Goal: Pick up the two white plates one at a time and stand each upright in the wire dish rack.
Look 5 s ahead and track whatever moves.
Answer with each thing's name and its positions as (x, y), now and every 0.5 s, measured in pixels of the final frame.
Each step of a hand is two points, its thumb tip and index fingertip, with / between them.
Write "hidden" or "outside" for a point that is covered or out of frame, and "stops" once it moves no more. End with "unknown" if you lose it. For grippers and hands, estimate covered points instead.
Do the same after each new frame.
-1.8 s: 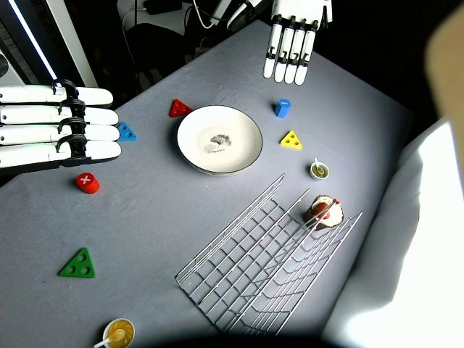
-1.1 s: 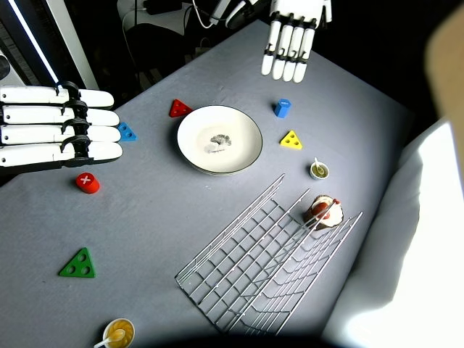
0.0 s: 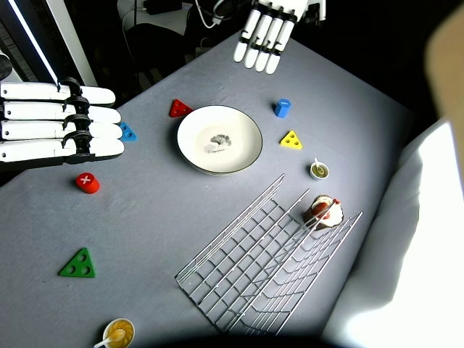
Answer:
white plate with tree print: (220, 140) (220, 140) (220, 140) (220, 140) (220, 140) (220, 139) (220, 138) (218, 143) (213, 155) stops
left robot hand: (9, 68)/(115, 97) (23, 83)/(124, 120) (27, 87)/(126, 122) (27, 88)/(126, 120) (28, 89)/(126, 118) (29, 90)/(126, 117) (29, 91)/(126, 117) (33, 94)/(129, 118) (51, 129)/(140, 131) (87, 154)/(165, 137) (126, 174)/(193, 140)
right robot hand: (217, 13)/(237, 61) (203, 24)/(220, 75) (201, 35)/(217, 88) (202, 47)/(219, 100) (203, 59)/(220, 111) (200, 62)/(217, 116) (198, 65)/(214, 118) (191, 73)/(210, 126) (182, 89)/(202, 143) (181, 93)/(200, 147) (181, 93)/(200, 147)

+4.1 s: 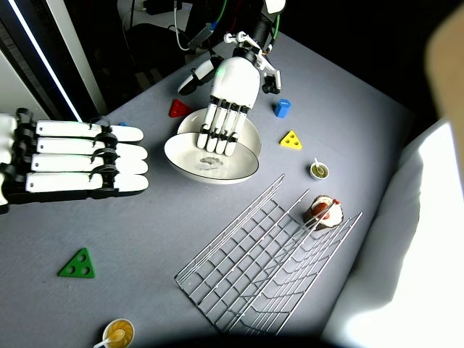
white plate with tree print: (212, 157) (212, 157) (212, 157) (212, 157) (213, 157) (214, 157) (211, 154) (207, 149) (205, 136) (204, 121) (205, 117)
left robot hand: (55, 138)/(143, 134) (94, 158)/(171, 137) (134, 178)/(199, 141) (162, 185)/(222, 142) (184, 186)/(240, 144) (193, 187)/(240, 152) (191, 181)/(230, 153) (186, 170)/(220, 147) (183, 149)/(216, 129) (178, 126)/(216, 102) (176, 119)/(221, 82)
right robot hand: (181, 93)/(200, 147) (181, 93)/(200, 147) (181, 93)/(200, 147) (180, 92)/(200, 147) (180, 93)/(201, 147) (181, 92)/(202, 147) (186, 89)/(209, 144) (195, 83)/(221, 138) (209, 75)/(240, 127) (226, 64)/(262, 113) (243, 59)/(283, 105)

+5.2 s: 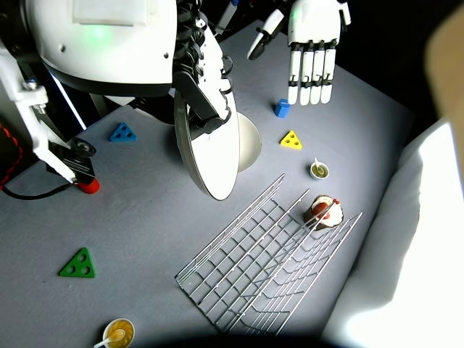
white plate with tree print: (207, 118) (221, 137) (234, 156) (253, 176) (273, 200) (275, 220) (277, 240) (275, 248) (272, 253) (271, 256) (270, 257)
left robot hand: (176, 120)/(225, 76) (191, 135)/(246, 93) (205, 150)/(267, 110) (225, 169)/(291, 134) (247, 191)/(315, 169) (252, 201)/(314, 196) (256, 212)/(312, 223) (259, 215)/(310, 236) (262, 216)/(309, 246) (248, 192)/(305, 204) (225, 152)/(300, 126)
right robot hand: (249, 59)/(291, 104) (249, 57)/(291, 106) (248, 54)/(290, 108) (245, 56)/(283, 106) (239, 60)/(268, 100) (232, 57)/(254, 101) (225, 54)/(241, 103) (222, 56)/(235, 106) (220, 59)/(230, 109) (219, 61)/(227, 112) (219, 62)/(226, 113)

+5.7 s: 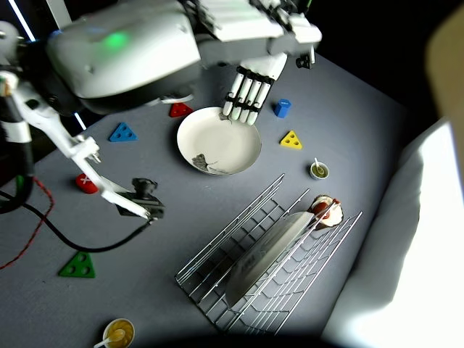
white plate with leaf print: (219, 141) (221, 137) (223, 134) (225, 130) (225, 130) (225, 130) (222, 126) (220, 123) (216, 114) (214, 103) (217, 107)
left robot hand: (192, 96)/(294, 18) (186, 115)/(271, 45) (180, 133)/(249, 72) (174, 152)/(227, 99) (185, 162)/(238, 120) (207, 159)/(255, 126) (204, 147)/(243, 120) (201, 134)/(231, 113) (197, 121)/(223, 100) (192, 108)/(225, 84) (193, 108)/(231, 82)
right robot hand: (218, 64)/(225, 115) (217, 65)/(224, 116) (216, 67)/(224, 117) (215, 69)/(223, 118) (215, 69)/(222, 118) (216, 70)/(222, 118) (219, 70)/(227, 119) (221, 70)/(233, 119) (229, 70)/(249, 120) (240, 73)/(267, 121) (243, 71)/(272, 119)

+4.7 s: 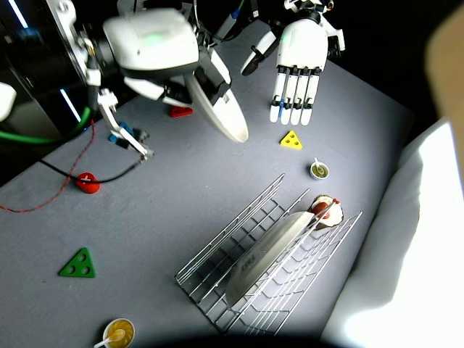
white plate with leaf print: (215, 99) (218, 112) (222, 125) (229, 142) (242, 172) (246, 200) (249, 211) (248, 216) (249, 219) (251, 221) (252, 224)
left robot hand: (191, 103)/(227, 78) (194, 111)/(234, 85) (197, 120)/(241, 92) (202, 133)/(251, 103) (215, 161)/(270, 131) (223, 183)/(276, 165) (229, 193)/(277, 183) (232, 197)/(276, 192) (235, 192)/(281, 193) (240, 176)/(290, 187) (244, 159)/(300, 181)
right robot hand: (244, 74)/(273, 122) (243, 68)/(272, 117) (242, 63)/(270, 112) (241, 58)/(269, 108) (240, 57)/(267, 106) (238, 58)/(267, 106) (232, 59)/(259, 108) (226, 58)/(253, 109) stops

